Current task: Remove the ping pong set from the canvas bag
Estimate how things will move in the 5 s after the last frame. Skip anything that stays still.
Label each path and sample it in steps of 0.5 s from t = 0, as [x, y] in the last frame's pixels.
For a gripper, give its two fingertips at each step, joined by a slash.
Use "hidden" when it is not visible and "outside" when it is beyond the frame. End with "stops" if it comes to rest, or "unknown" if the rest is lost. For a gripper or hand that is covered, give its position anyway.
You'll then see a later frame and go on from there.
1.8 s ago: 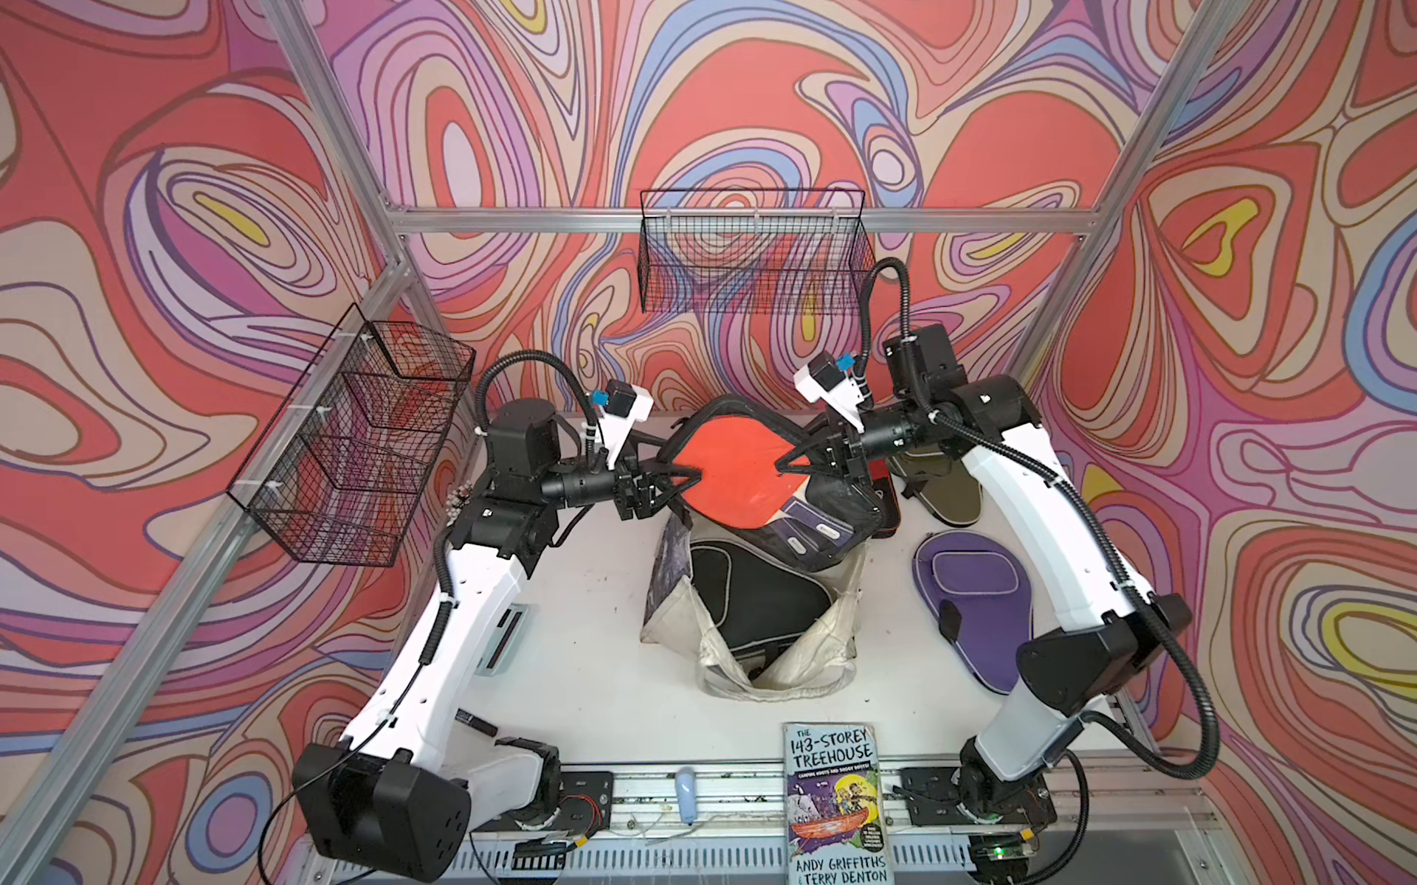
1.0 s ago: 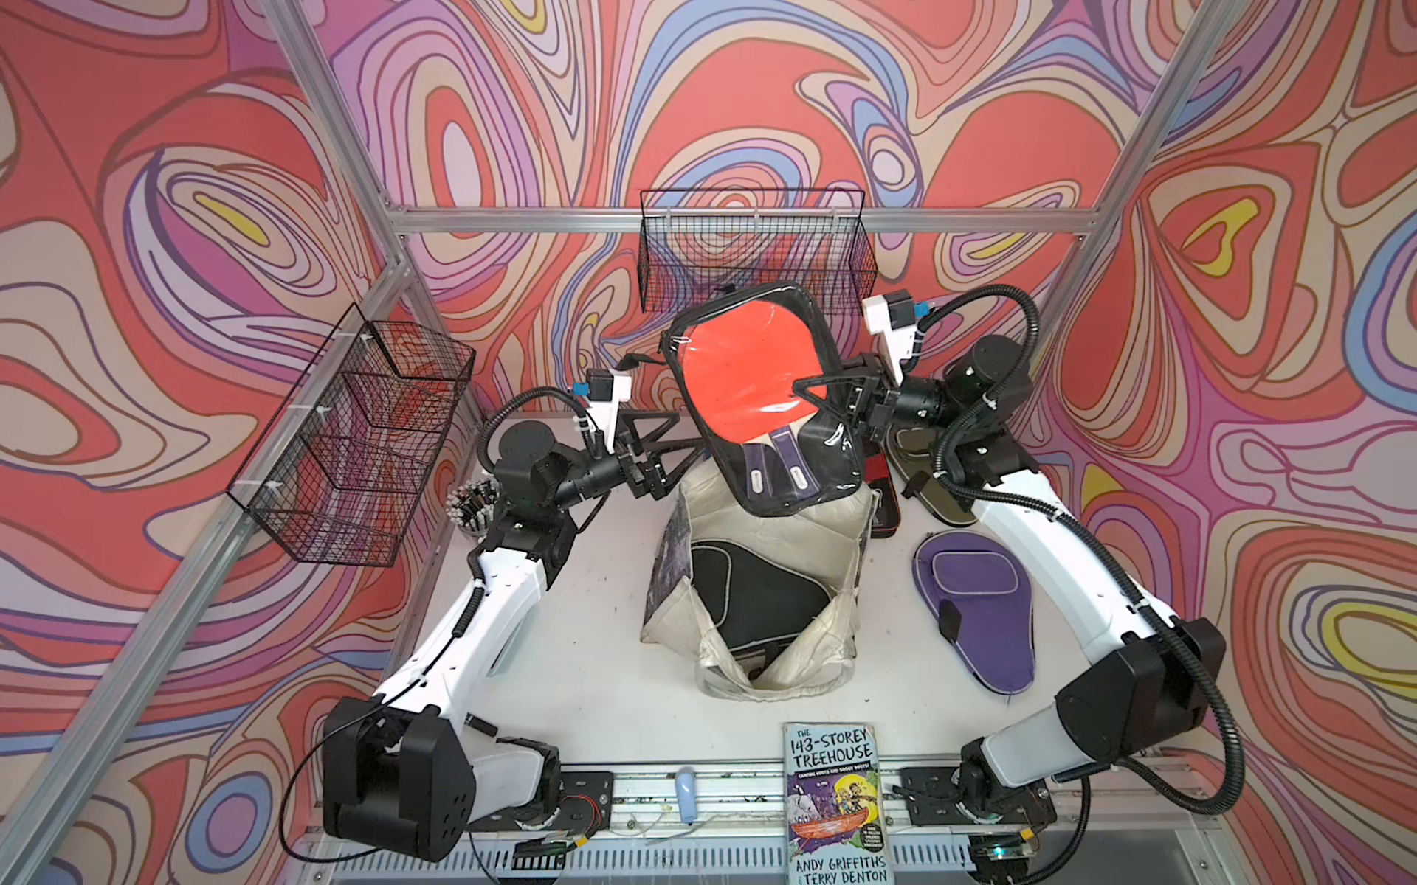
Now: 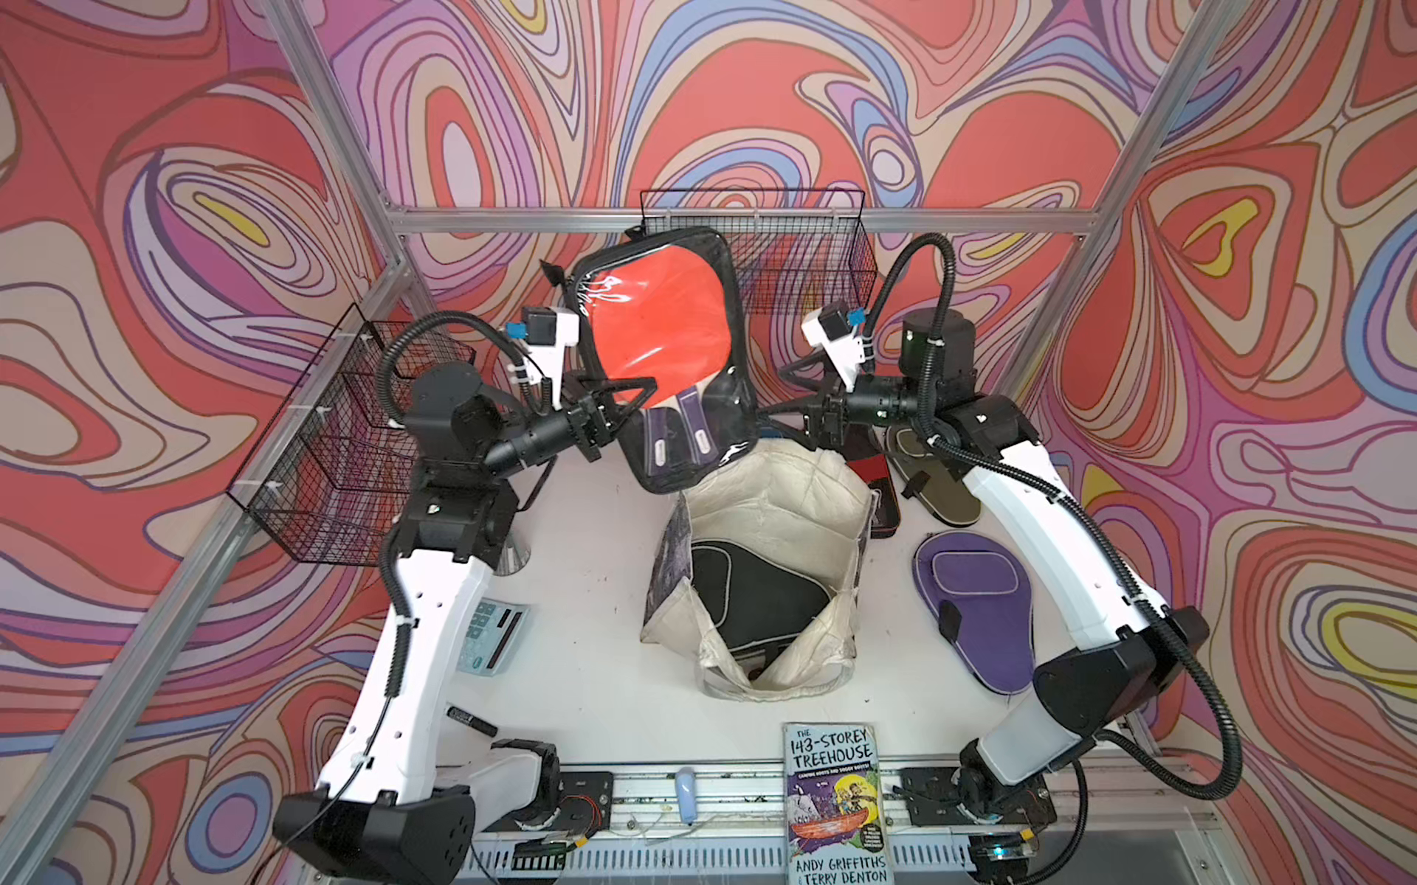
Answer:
clear case with red ping pong paddles: [662, 354] [598, 412] [607, 442] [612, 454] [615, 454] [616, 454] [617, 455] [623, 457] [635, 462] [652, 468] [659, 469]
robot's left gripper: [650, 383]/[656, 387] [583, 425]/[591, 426] [592, 460]/[600, 461] [595, 458]/[602, 458] [597, 458]/[604, 458] [599, 456]/[606, 456] [599, 455]/[606, 454] [604, 461]/[611, 459] [614, 462]/[619, 460] [638, 467]/[644, 464] [644, 465]/[649, 463]
robot's right gripper: [757, 413]/[777, 376] [757, 471]/[776, 440] [758, 464]/[760, 459] [768, 454]/[768, 454] [755, 468]/[773, 444] [766, 456]/[766, 456] [755, 557]/[755, 557] [747, 604]/[747, 604] stops

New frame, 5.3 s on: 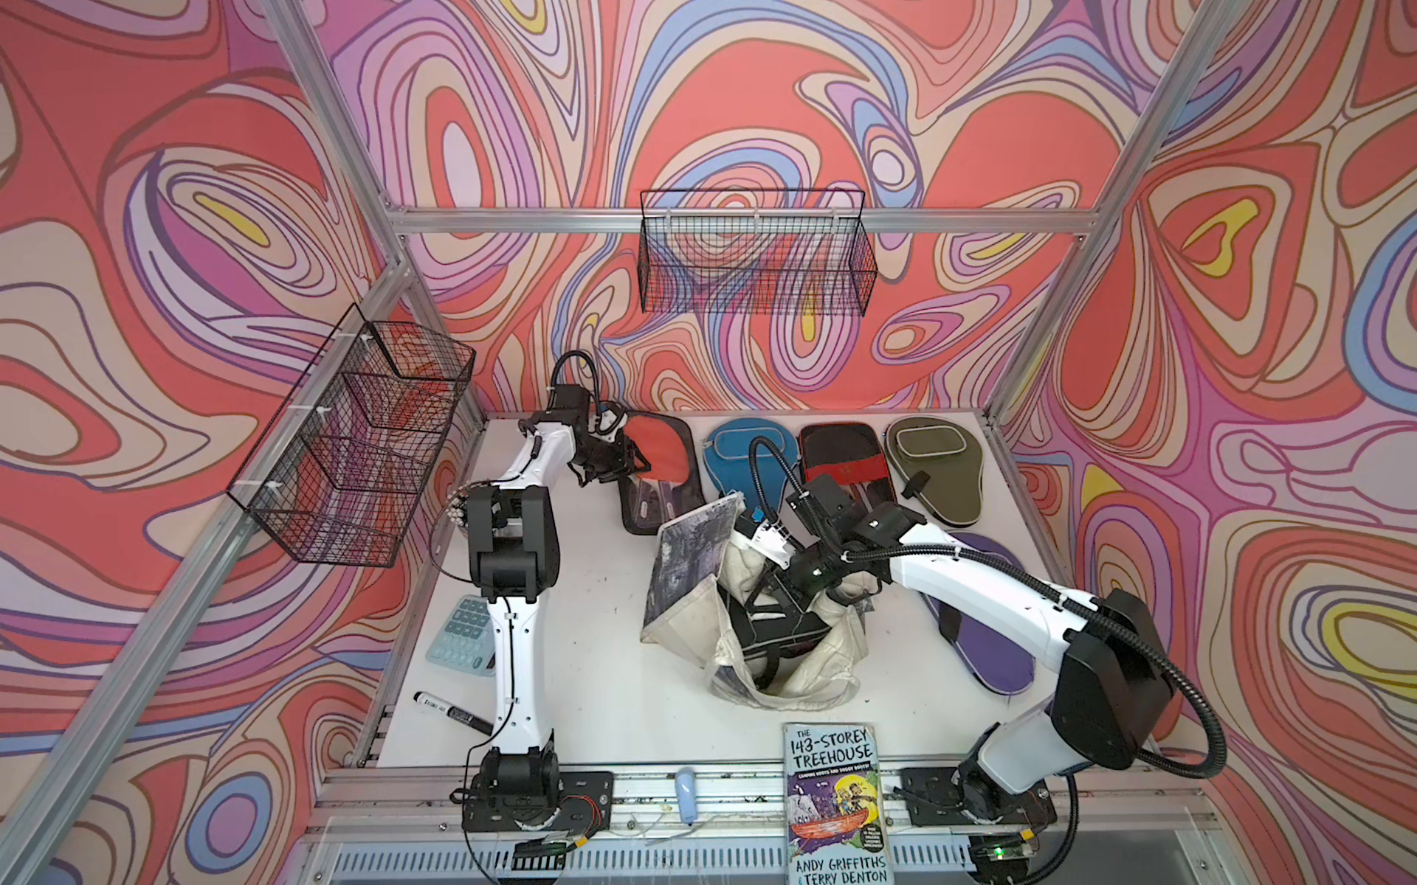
robot's left gripper: [633, 470]/[647, 465] [618, 476]/[643, 471] [616, 473]/[647, 468] [602, 435]/[646, 433] [643, 437]/[683, 449] [673, 477]/[710, 501] [700, 493]/[716, 505] [711, 495]/[712, 496] [710, 481]/[710, 481] stops
robot's right gripper: [748, 609]/[748, 609] [748, 609]/[748, 609] [749, 609]/[749, 609] [753, 563]/[753, 563] [772, 487]/[772, 487] [767, 474]/[767, 474] [765, 473]/[765, 473] [758, 473]/[771, 455] [754, 594]/[771, 553] [734, 607]/[756, 575] [725, 582]/[754, 554]

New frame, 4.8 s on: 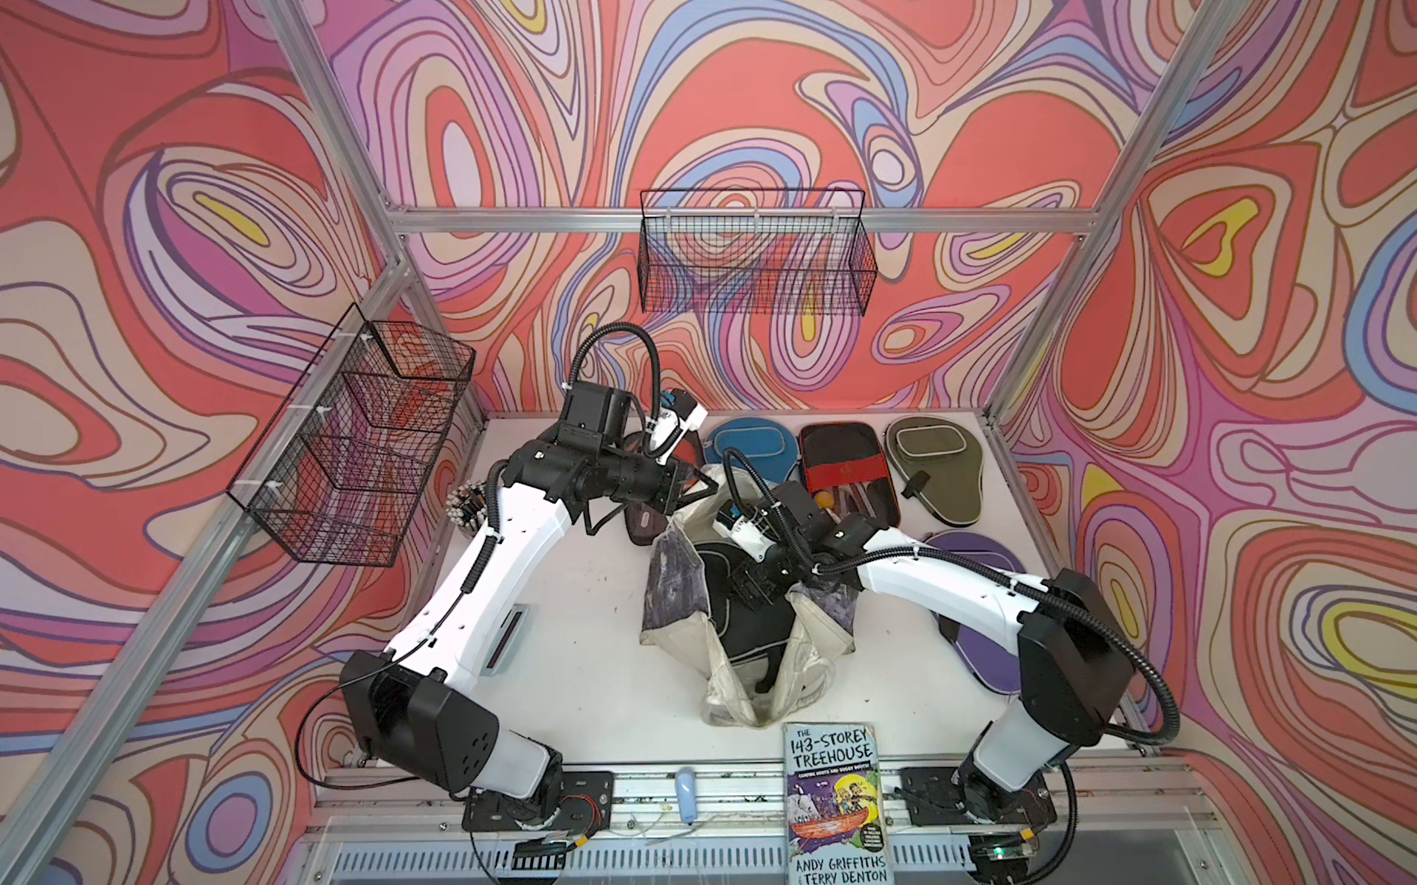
black paddle case: [751, 604] [749, 604] [753, 600] [763, 590] [769, 575] [776, 560] stops
canvas bag: [748, 600] [747, 604] [749, 609] [752, 603] [762, 595] [771, 588] stops
robot's left gripper: [717, 486]/[717, 486] [723, 487]/[723, 487] [728, 492]/[728, 492] [730, 494]/[730, 494] [730, 493]/[730, 493] [723, 488]/[724, 488] [703, 472]/[726, 489] [696, 463]/[726, 484] [709, 463]/[740, 477] [728, 472]/[731, 473] [725, 474]/[725, 474]
robot's right gripper: [725, 593]/[751, 563] [722, 574]/[752, 548] [713, 587]/[734, 564] [734, 568]/[734, 568] [762, 550]/[762, 550] [783, 535]/[783, 535] [798, 506]/[798, 506] [786, 511]/[791, 506] [783, 524]/[801, 507] [779, 531]/[800, 512] [777, 536]/[803, 512]

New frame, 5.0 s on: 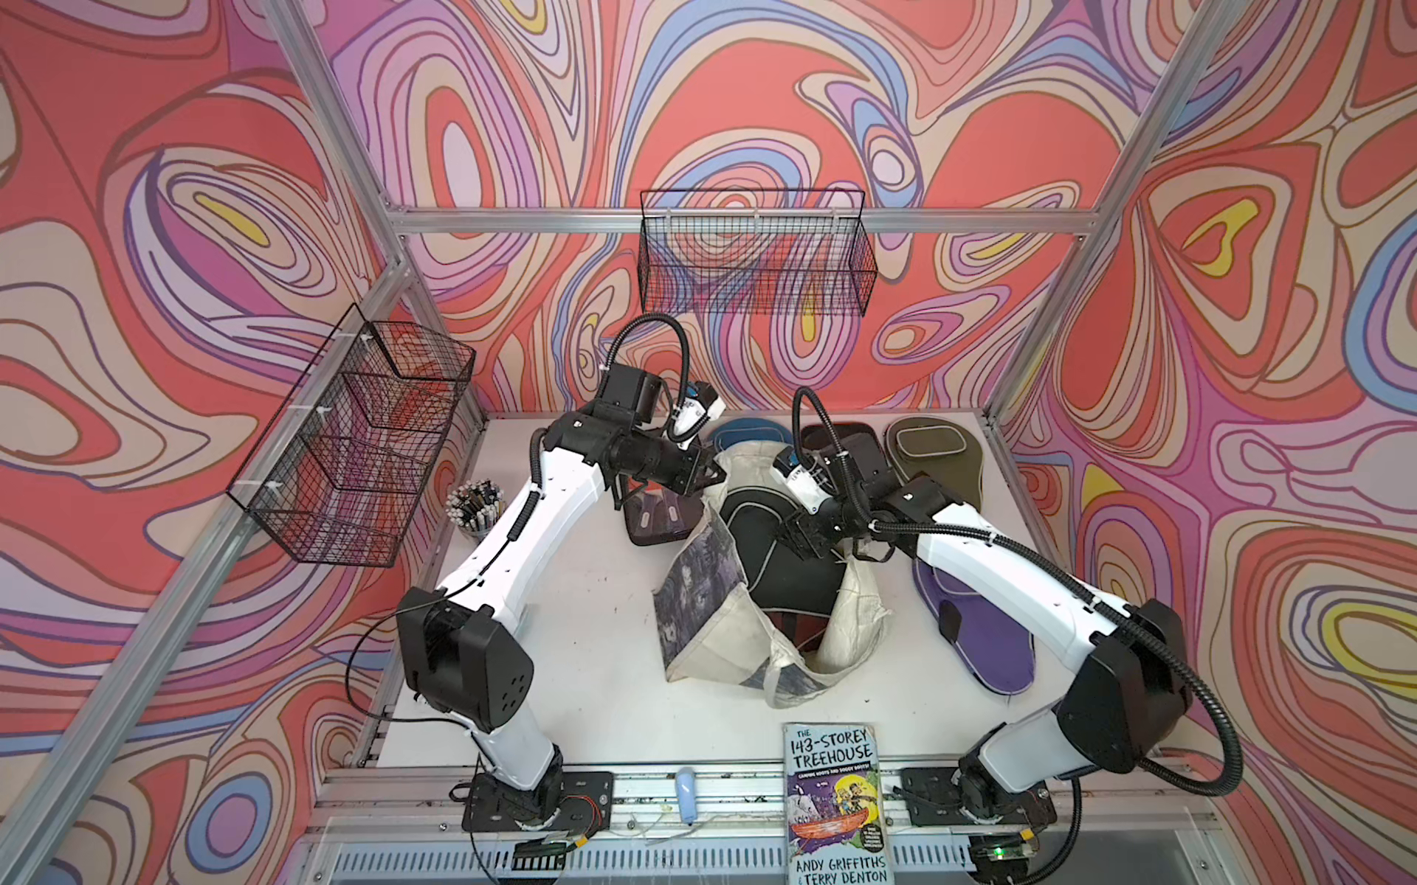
black paddle case: [784, 553] [784, 559] [789, 539] [796, 494] [757, 409] [723, 396] [679, 413] [625, 438] [592, 457] stops
robot's left gripper: [725, 474]/[725, 474] [723, 480]/[723, 480] [721, 477]/[721, 477] [670, 439]/[699, 454] [649, 450]/[692, 474] [682, 421]/[708, 441] [691, 414]/[694, 418] [569, 408]/[579, 410] [572, 463]/[581, 462] stops
robot's right gripper: [777, 536]/[803, 512] [771, 551]/[784, 538] [787, 540]/[790, 537] [812, 484]/[815, 480] [790, 400]/[795, 397] [747, 385]/[750, 383] [747, 382]/[750, 381] [733, 433]/[768, 399] [749, 458]/[768, 432] [753, 447]/[753, 447] [768, 463]/[768, 463]

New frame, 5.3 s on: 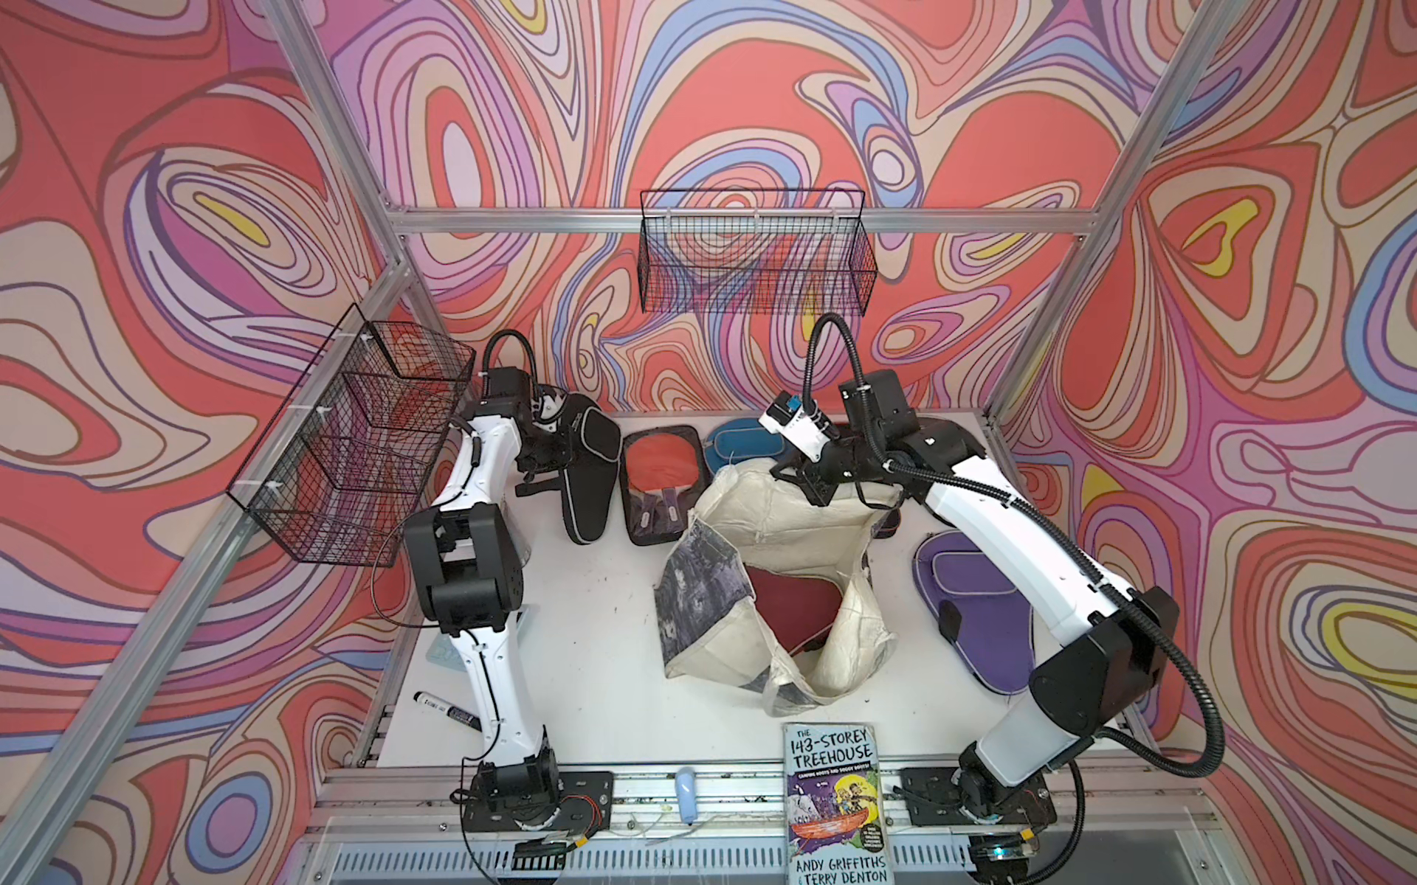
robot's left gripper: [567, 458]/[576, 456] [561, 456]/[570, 454] [559, 451]/[568, 450] [540, 453]/[564, 451] [526, 455]/[558, 454] [521, 457]/[557, 458] [561, 407]/[615, 417] [672, 426]/[721, 452] [734, 463]/[776, 485] [752, 475]/[753, 475] [745, 466]/[747, 467]
robot's right gripper: [773, 473]/[773, 473] [775, 475]/[775, 475] [775, 475]/[775, 475] [776, 475]/[776, 475] [778, 475]/[778, 475] [778, 475]/[778, 475] [780, 470]/[780, 470] [783, 453]/[783, 453] [783, 449]/[783, 449] [785, 448]/[785, 448] [784, 495]/[815, 445]

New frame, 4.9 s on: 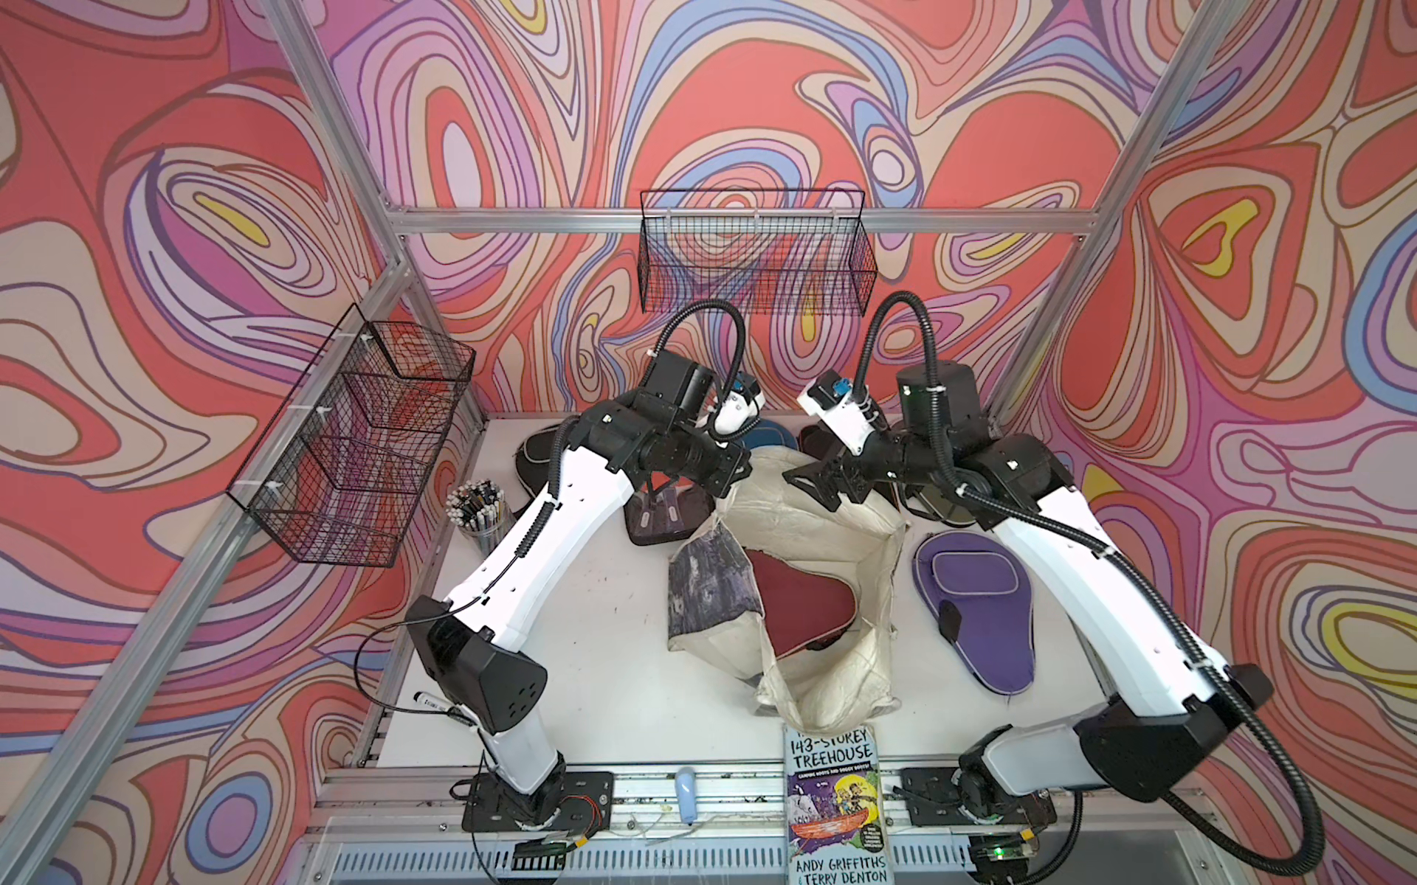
maroon paddle case: [795, 602] [796, 602] [797, 602] [797, 601] [794, 597] [793, 594] [806, 586] [813, 558] [824, 535] [821, 503] [810, 460]
canvas bag: [788, 589] [787, 589] [785, 588] [784, 585] [786, 577] [788, 573] [797, 575] [802, 574] stops
robot's left gripper: [747, 467]/[749, 468] [743, 464]/[745, 465] [752, 474]/[754, 475] [755, 477]/[757, 478] [759, 482]/[761, 483] [760, 483]/[762, 484] [765, 488]/[766, 488] [764, 491]/[766, 492] [759, 489]/[761, 490] [727, 457]/[746, 469] [694, 449]/[732, 472]
robot's right gripper: [785, 476]/[817, 430] [768, 575]/[792, 529] [746, 584]/[772, 551] [757, 576]/[789, 551] [756, 584]/[786, 565] [760, 575]/[760, 575] [780, 562]/[780, 562] [798, 538]/[798, 538] [823, 499]/[823, 499] [835, 469]/[835, 469] [828, 422]/[828, 422]

